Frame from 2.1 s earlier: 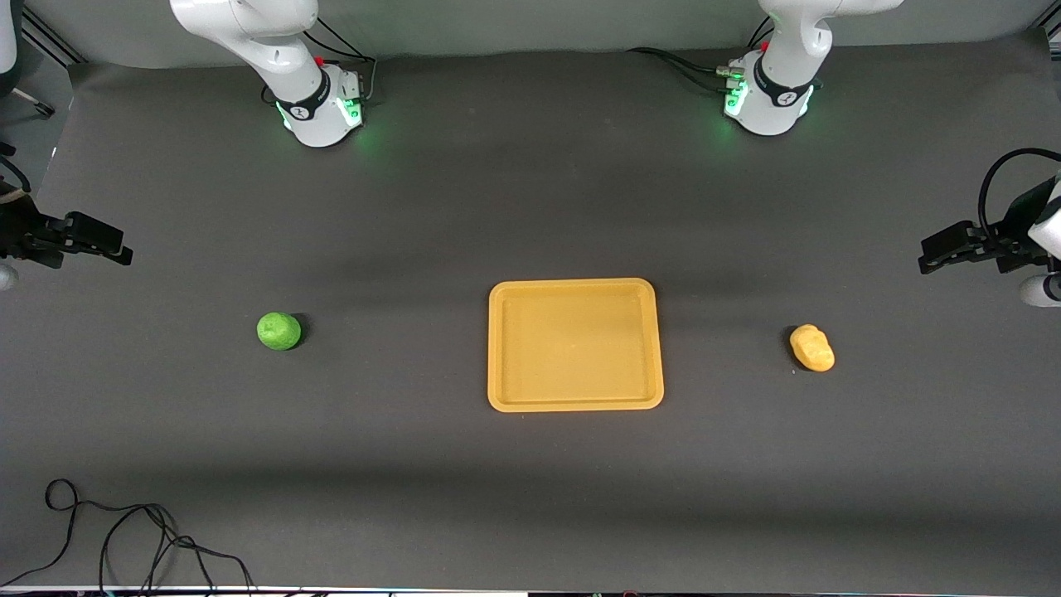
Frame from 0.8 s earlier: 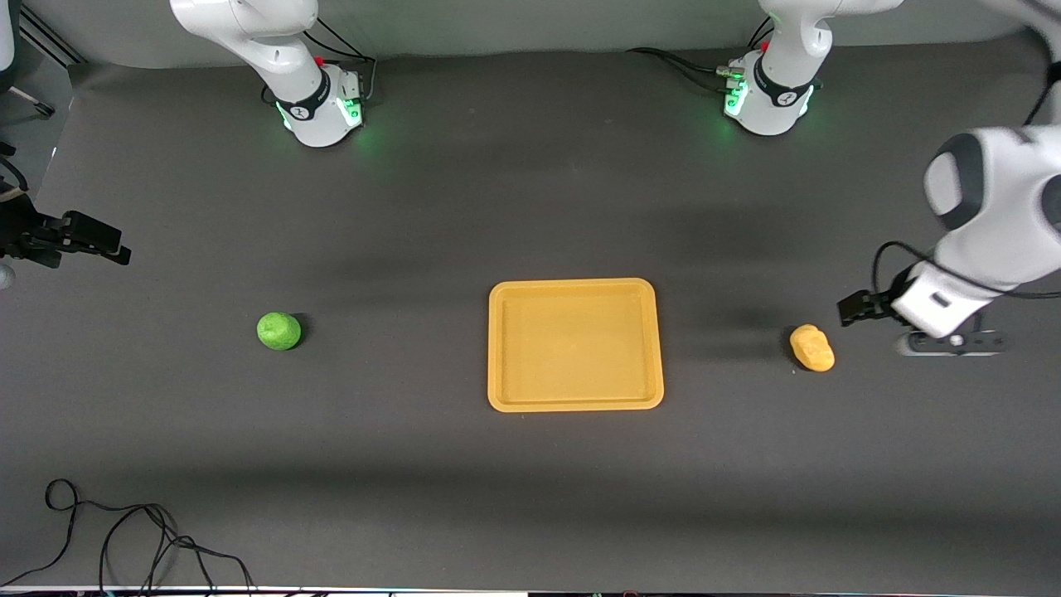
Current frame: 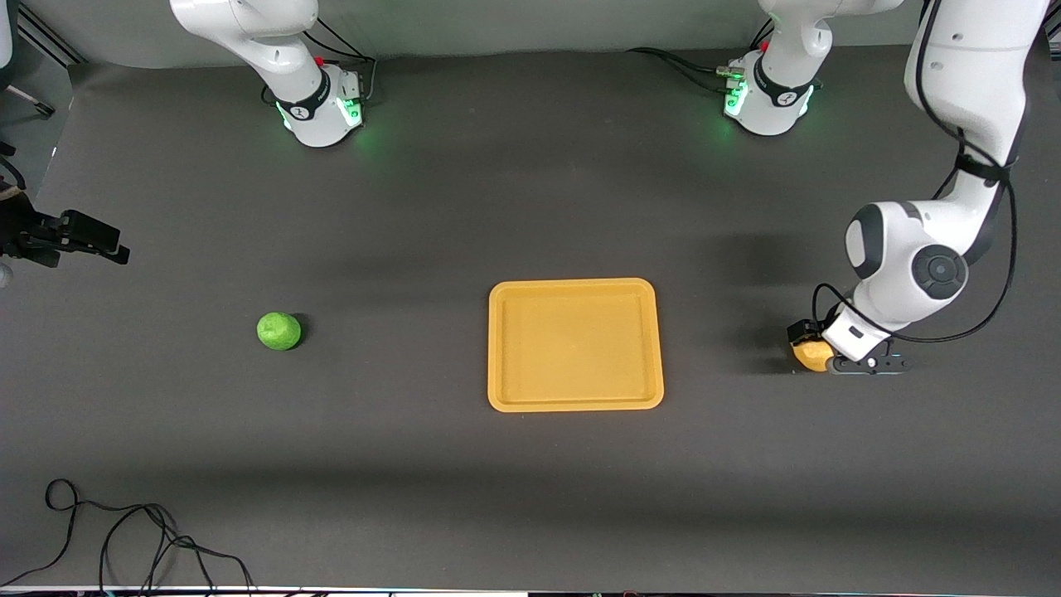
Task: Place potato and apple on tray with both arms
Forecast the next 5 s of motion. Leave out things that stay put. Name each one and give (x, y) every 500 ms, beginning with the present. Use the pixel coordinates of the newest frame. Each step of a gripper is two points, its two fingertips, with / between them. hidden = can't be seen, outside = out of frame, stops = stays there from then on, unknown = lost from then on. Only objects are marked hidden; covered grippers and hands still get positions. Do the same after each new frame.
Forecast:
yellow potato: (812, 348) (820, 353) (769, 347) (668, 340) (641, 337) (630, 337) stops
robot's left gripper: (796, 341)/(841, 341) (803, 343)/(833, 343) (751, 336)/(785, 331) (648, 320)/(679, 320) (605, 331)/(634, 333) (604, 329)/(640, 331) (625, 334)/(673, 334) (734, 332)/(790, 326) (841, 322)/(900, 315) (894, 272)/(961, 262) (909, 280)/(975, 269)
robot's right gripper: (60, 261)/(124, 258) (60, 260)/(124, 258) (59, 260)/(122, 257) (62, 260)/(126, 257) (76, 262)/(138, 259) (126, 271)/(187, 266) (153, 269)/(206, 267) (206, 319)/(253, 319) (239, 332)/(282, 332) (252, 332)/(293, 332) (260, 331)/(300, 331)

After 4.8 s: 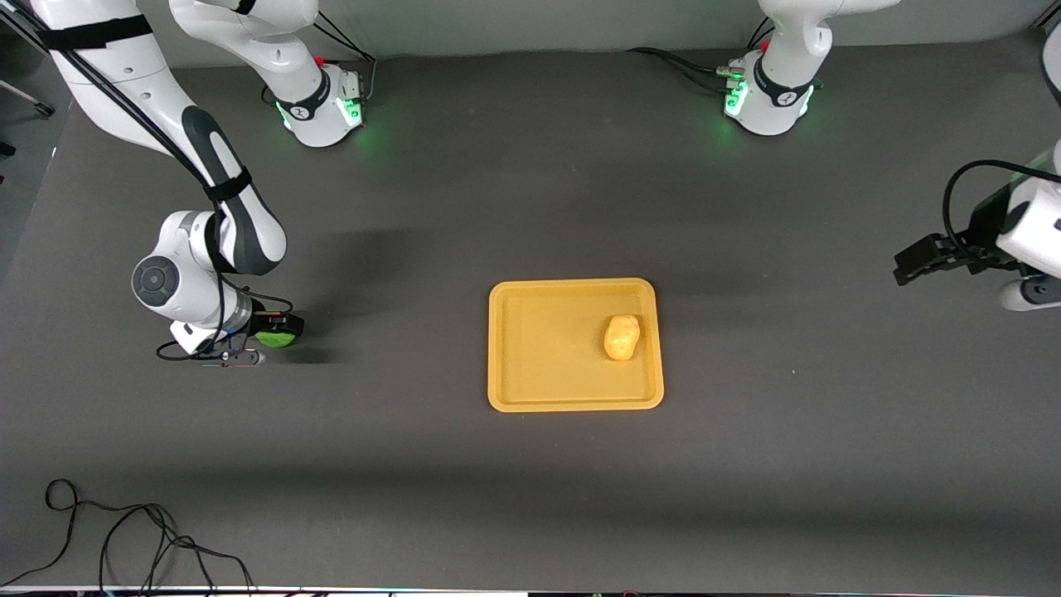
green apple: (275, 330) (277, 333) (255, 337) (367, 335) (526, 318) (565, 331) (558, 343) stops
robot's right gripper: (256, 331)/(297, 331) (264, 334)/(297, 334) (231, 339)/(268, 338) (339, 336)/(381, 341) (506, 316)/(545, 325) (545, 335)/(581, 342) (536, 344)/(570, 351) (530, 341)/(573, 350) (480, 300)/(534, 312) (280, 284)/(345, 288) (112, 271)/(176, 266)

